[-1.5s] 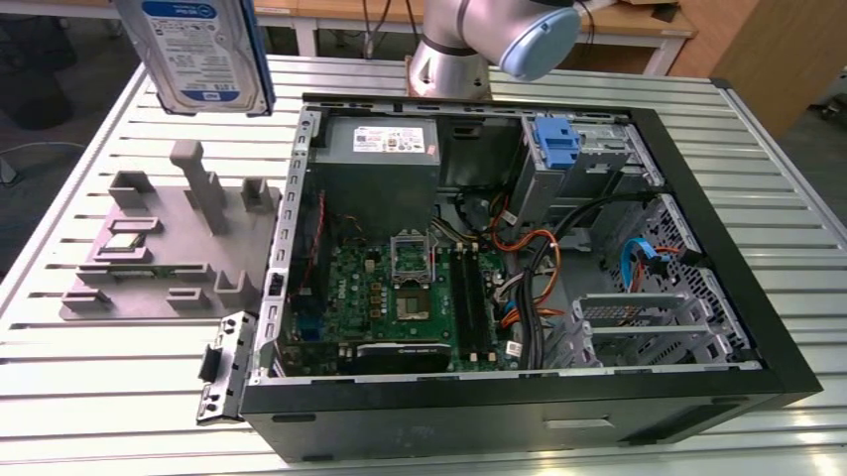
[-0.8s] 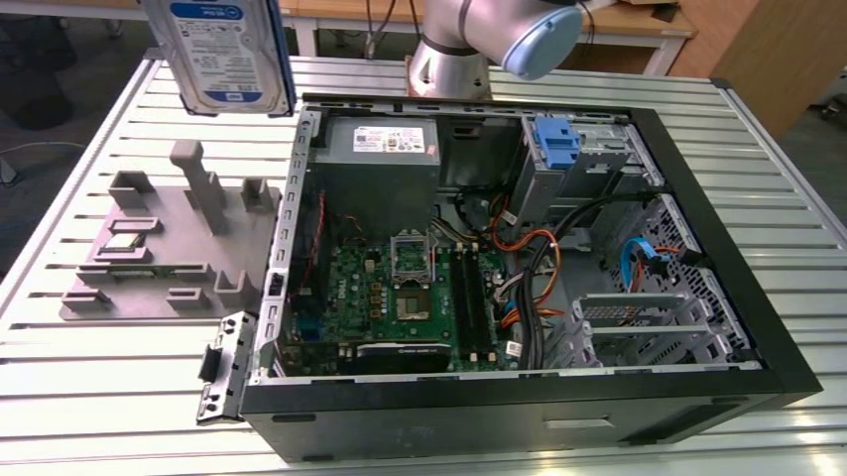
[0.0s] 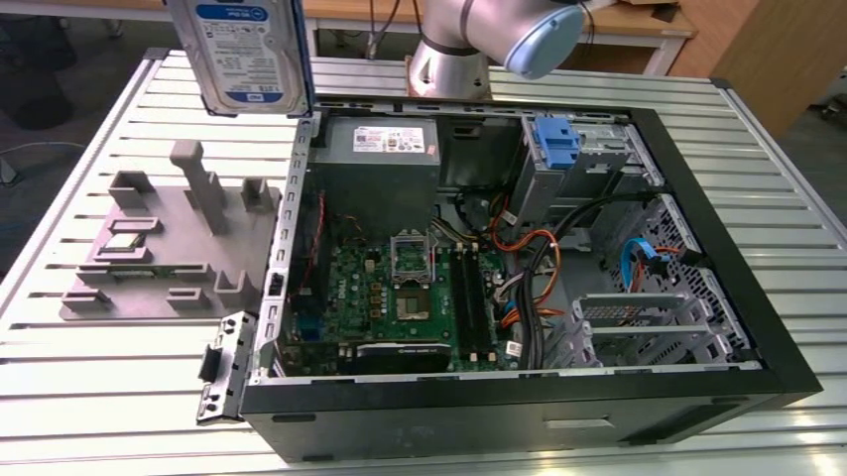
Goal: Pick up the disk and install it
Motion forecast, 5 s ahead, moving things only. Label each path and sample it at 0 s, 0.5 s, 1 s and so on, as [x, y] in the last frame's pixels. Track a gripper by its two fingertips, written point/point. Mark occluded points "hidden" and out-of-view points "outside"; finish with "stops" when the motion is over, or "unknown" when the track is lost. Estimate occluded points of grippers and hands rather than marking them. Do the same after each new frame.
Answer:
hard disk in blue caddy: [242, 34] [251, 35] [260, 36] [266, 36] [271, 36] [276, 36] [280, 36] [282, 36] [283, 36] [284, 36] [295, 36]

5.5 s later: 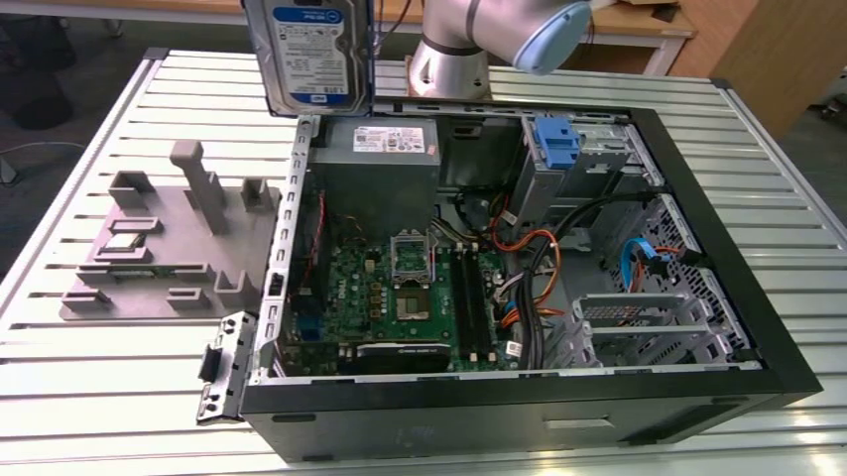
hard disk in blue caddy: [311, 37] [320, 37] [326, 37] [326, 37] [326, 37] [328, 38] [334, 40] [349, 42] [364, 44] [378, 46] [390, 48]
black two-finger gripper: outside outside [328, 3]/[330, 0] [328, 3]/[330, 0] [328, 3]/[330, 0] [331, 4]/[332, 0] [337, 6]/[338, 0] [353, 8]/[353, 2] [368, 10]/[369, 3] [384, 12]/[385, 4] [397, 14]/[397, 6]

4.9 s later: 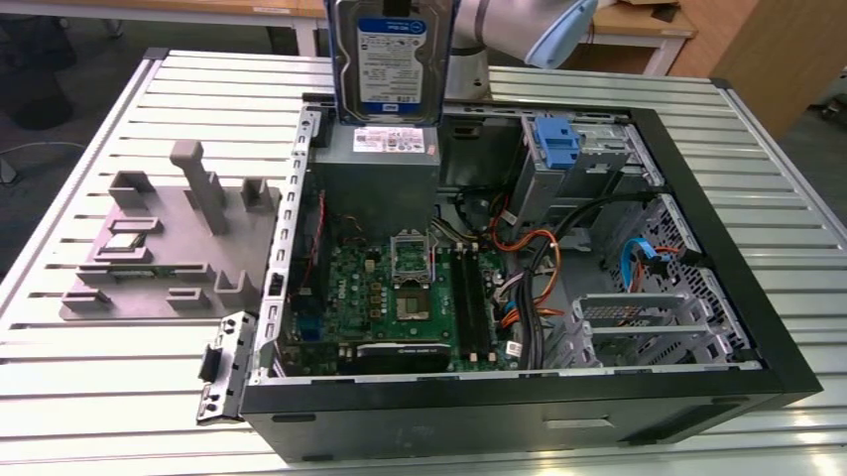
hard disk in blue caddy: [390, 48] [391, 49] [391, 51] [391, 53] [392, 54] [393, 60] [393, 66] [393, 72] [394, 78] [398, 81] [402, 82]
black two-finger gripper: [397, 13]/[397, 5] [397, 15]/[397, 7] [398, 17]/[398, 9] [398, 19]/[398, 10] [398, 21]/[398, 12] [399, 27]/[399, 17] [400, 33]/[400, 23] [400, 40]/[400, 29] [401, 46]/[401, 36] [405, 48]/[405, 38] [410, 50]/[410, 39]

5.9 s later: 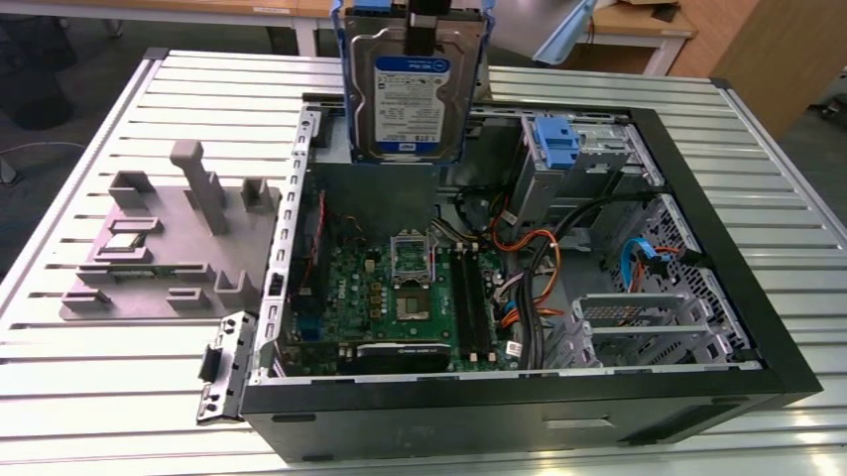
hard disk in blue caddy: [410, 85] [431, 85] [452, 86] [467, 91] [477, 99] [487, 108] [497, 116] [502, 129] [507, 144] [511, 158] [515, 173]
black two-finger gripper: [420, 52]/[420, 41] [442, 53]/[441, 42] [464, 54]/[463, 43] [479, 60]/[478, 49] [490, 69]/[488, 58] [501, 79]/[499, 67] [513, 88]/[510, 76] [519, 102]/[516, 90] [524, 118]/[521, 105] [529, 134]/[526, 120] [534, 149]/[532, 135]

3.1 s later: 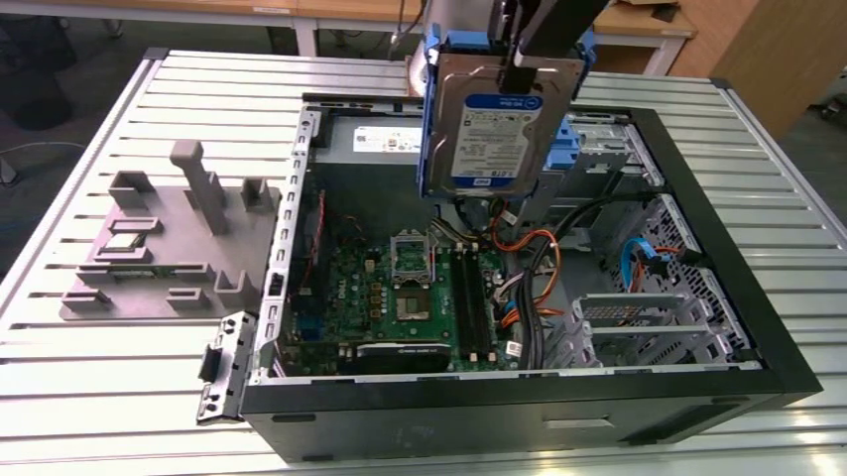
hard disk in blue caddy: [499, 118] [503, 132] [507, 147] [512, 161] [516, 175] [519, 185] [520, 192] [522, 199] [524, 206] [527, 213] [535, 217]
black two-finger gripper: [515, 90]/[512, 78] [520, 106]/[517, 93] [525, 121]/[522, 108] [530, 137]/[527, 123] [535, 152]/[533, 138] [539, 163]/[536, 149] [543, 172]/[539, 156] [546, 180]/[542, 164] [549, 188]/[545, 172] [553, 195]/[549, 179] [562, 200]/[558, 184]

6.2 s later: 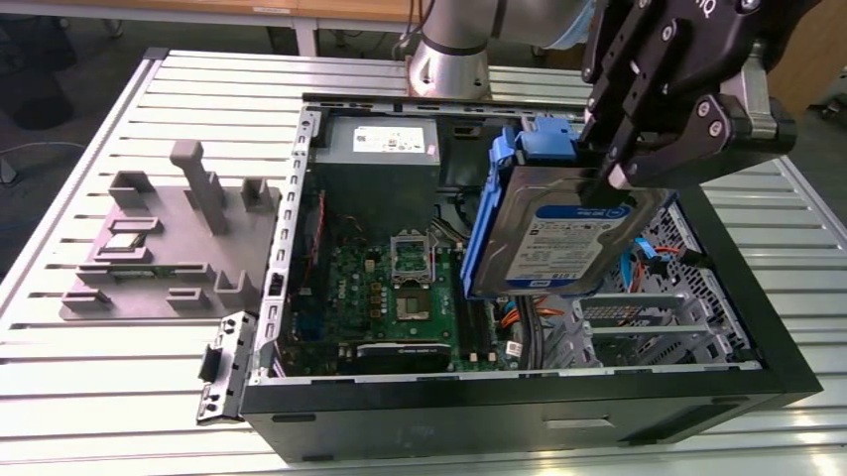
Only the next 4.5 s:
hard disk in blue caddy: [568, 217] [575, 217] [580, 217] [580, 217] [581, 217] [585, 217] [590, 217] [594, 217] [598, 217] [605, 217]
black two-finger gripper: [601, 200]/[596, 184] [608, 200]/[603, 184] [613, 200]/[608, 184] [614, 200]/[609, 184] [615, 200]/[610, 184] [621, 200]/[615, 184] [626, 200]/[620, 184] [631, 200]/[624, 184] [635, 200]/[629, 184] [643, 200]/[637, 184]

